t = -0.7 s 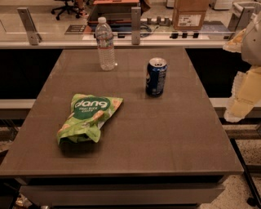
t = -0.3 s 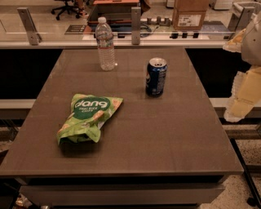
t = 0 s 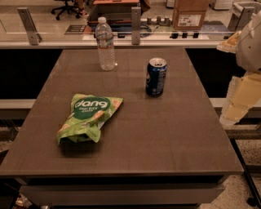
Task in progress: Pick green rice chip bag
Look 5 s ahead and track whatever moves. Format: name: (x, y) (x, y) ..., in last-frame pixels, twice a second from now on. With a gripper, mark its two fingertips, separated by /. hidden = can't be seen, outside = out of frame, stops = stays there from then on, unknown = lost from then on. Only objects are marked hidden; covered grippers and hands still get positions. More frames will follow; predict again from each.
robot gripper: (217, 48)/(221, 123) (193, 56)/(200, 137) (166, 54)/(176, 137) (136, 52)/(152, 135) (124, 54)/(148, 136) (121, 55)/(140, 134) (110, 64)/(125, 141) (95, 77)/(106, 151) (80, 91)/(88, 162) (74, 105)/(81, 162) (69, 115)/(73, 145)

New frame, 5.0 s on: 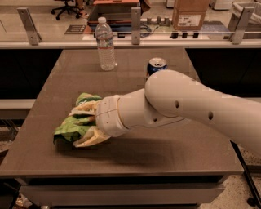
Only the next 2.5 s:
green rice chip bag: (84, 118) (84, 116) (83, 115) (83, 113) (84, 98) (84, 87)
robot gripper: (69, 115)/(73, 145) (69, 115)/(72, 140) (70, 114)/(72, 137) (73, 108)/(74, 132) (74, 93)/(78, 116) (74, 82)/(81, 105)

